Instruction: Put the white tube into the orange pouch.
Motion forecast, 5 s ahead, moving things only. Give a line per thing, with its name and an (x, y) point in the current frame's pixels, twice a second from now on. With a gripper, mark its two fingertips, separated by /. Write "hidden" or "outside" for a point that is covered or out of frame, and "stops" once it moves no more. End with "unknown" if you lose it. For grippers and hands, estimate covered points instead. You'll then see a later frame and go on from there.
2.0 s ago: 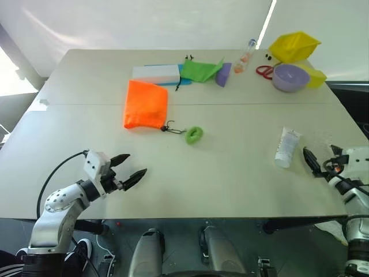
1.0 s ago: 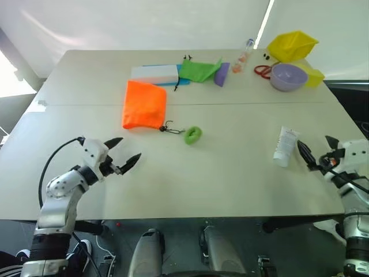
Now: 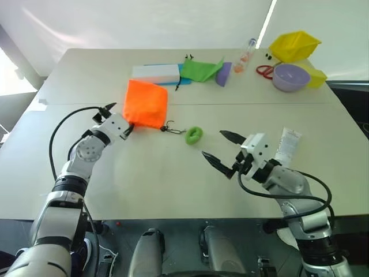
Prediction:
orange drawstring pouch: (145, 105) (148, 104) (148, 106) (144, 113) (140, 120) stops
white tube: (287, 148) (287, 148) (287, 148) (287, 148) (287, 148) (287, 148) (286, 148) (236, 154) (191, 160) (168, 156) (167, 152)
left gripper: (116, 103)/(134, 123) (127, 113)/(130, 117) (136, 127)/(138, 129) (137, 132)/(139, 134) (137, 137)/(139, 138) (149, 141)/(152, 143) (150, 141)/(153, 142) (146, 140)/(148, 141) (143, 138)/(145, 139) (143, 138)/(146, 140) (144, 141)/(146, 142)
right gripper: (202, 151)/(219, 131) (201, 149)/(219, 129) (202, 148)/(220, 128) (219, 146)/(238, 128) (235, 144)/(255, 127) (266, 141)/(288, 133) (272, 154)/(294, 150) (233, 168)/(249, 157) (196, 180)/(208, 164) (173, 172)/(182, 158) (167, 166)/(177, 151)

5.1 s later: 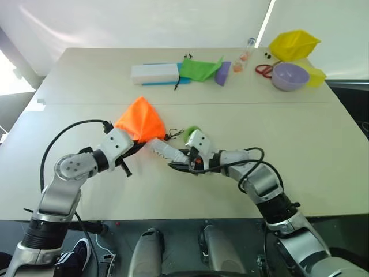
orange drawstring pouch: (140, 122) (138, 123) (137, 123) (137, 123) (137, 123) (136, 124) (132, 127) (129, 129) (126, 131) (128, 134) (129, 134)
white tube: (167, 152) (161, 144) (155, 139) (155, 138) (158, 137) (154, 137) hidden hidden hidden (132, 142) (132, 142)
left gripper: (144, 141)/(146, 143) (144, 144)/(147, 145) (143, 144)/(145, 146) (141, 141)/(144, 142) (142, 140)/(145, 141) (144, 140)/(146, 141) (145, 147)/(147, 148) (142, 151)/(144, 152) (140, 152)/(142, 153) (139, 155)/(141, 156) (137, 158)/(139, 159)
right gripper: (167, 164)/(176, 150) (160, 156)/(171, 143) (158, 150)/(166, 138) (162, 150)/(169, 137) (165, 149)/(173, 137) (164, 151)/(171, 138) (142, 154)/(150, 142) (136, 155)/(145, 143) (133, 159)/(142, 143) (148, 158)/(158, 135) (174, 139)/(185, 117)

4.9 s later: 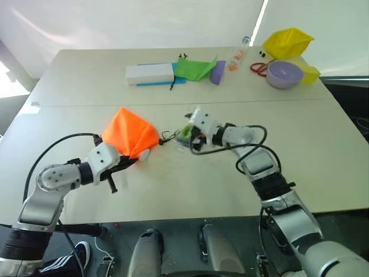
orange drawstring pouch: (129, 134) (129, 134) (129, 134) (131, 135) (134, 139) (137, 142) (139, 142) (141, 143) stops
white tube: (132, 142) (132, 142) (132, 142) (132, 142) (131, 150) hidden hidden hidden hidden hidden hidden
green fabric ring: (187, 134) (185, 133) (189, 133) (202, 147) (212, 160) (213, 154) (210, 151) (207, 149) (204, 147) stops
left gripper: (137, 158)/(139, 159) (137, 157)/(139, 158) (137, 158)/(140, 159) (138, 160)/(140, 162) (138, 167)/(140, 168) (141, 160)/(145, 175) (152, 146)/(154, 161) (166, 145)/(167, 158) (178, 145)/(178, 157) (177, 148)/(178, 159) (178, 150)/(179, 156)
right gripper: (174, 138)/(184, 115) (176, 139)/(187, 124) (186, 137)/(190, 132) (199, 152)/(203, 147) (209, 166)/(213, 161) (208, 160)/(213, 155) (206, 156)/(210, 151) (203, 153)/(208, 149) (201, 151)/(206, 147) stops

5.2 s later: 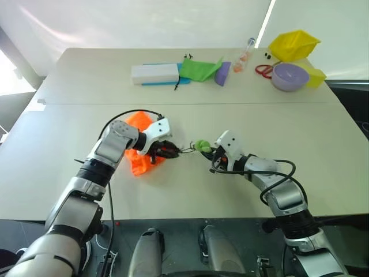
green fabric ring: (203, 147) (205, 143) (211, 135) (213, 135) (210, 137) (210, 137) (210, 137) (210, 136) (210, 136) (211, 136) (212, 134)
left gripper: (179, 151)/(179, 155) (179, 151)/(179, 156) (176, 151)/(177, 157) (175, 145)/(178, 156) (181, 139)/(186, 157) (184, 141)/(190, 160) (185, 143)/(189, 157) (186, 147)/(189, 155) (187, 149)/(188, 154) (185, 150)/(186, 155) (177, 151)/(178, 157)
right gripper: (200, 151)/(205, 147) (203, 148)/(207, 143) (209, 141)/(214, 136) (210, 140)/(215, 135) (207, 143)/(212, 138) (207, 143)/(212, 138) (208, 142)/(212, 138) (208, 142)/(212, 137) (208, 141)/(212, 137) (208, 141)/(213, 137) (210, 139)/(215, 135)

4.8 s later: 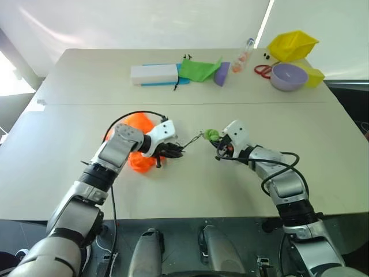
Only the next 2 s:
green fabric ring: (212, 136) (214, 133) (217, 132) (217, 137) (218, 143)
left gripper: (183, 150)/(183, 155) (170, 155)/(170, 161) (157, 162)/(156, 168) (158, 149)/(159, 162) (159, 136)/(162, 157)
right gripper: (209, 141)/(214, 136) (212, 138)/(217, 133) (216, 136)/(220, 131) (212, 141)/(222, 131) (208, 147)/(223, 132)

